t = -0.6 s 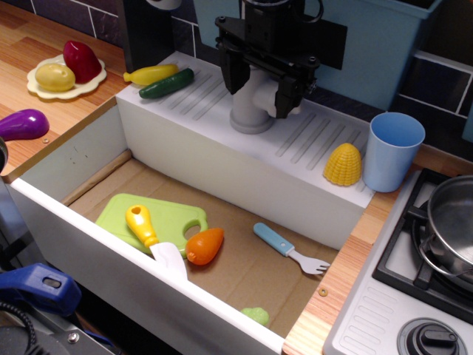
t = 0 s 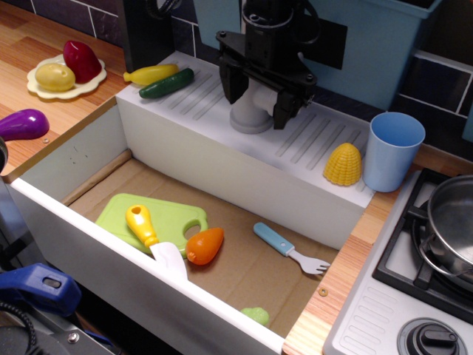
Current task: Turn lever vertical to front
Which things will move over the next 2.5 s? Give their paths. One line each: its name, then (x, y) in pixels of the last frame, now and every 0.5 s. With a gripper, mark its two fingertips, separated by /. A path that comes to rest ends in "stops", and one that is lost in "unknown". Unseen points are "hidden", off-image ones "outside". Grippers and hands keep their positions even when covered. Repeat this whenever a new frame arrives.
black robot gripper: (232, 103)/(279, 128) (246, 85)/(292, 114) (257, 69)/(301, 98) (274, 59)/(312, 82) (285, 70)/(302, 78) (273, 91)/(286, 96)

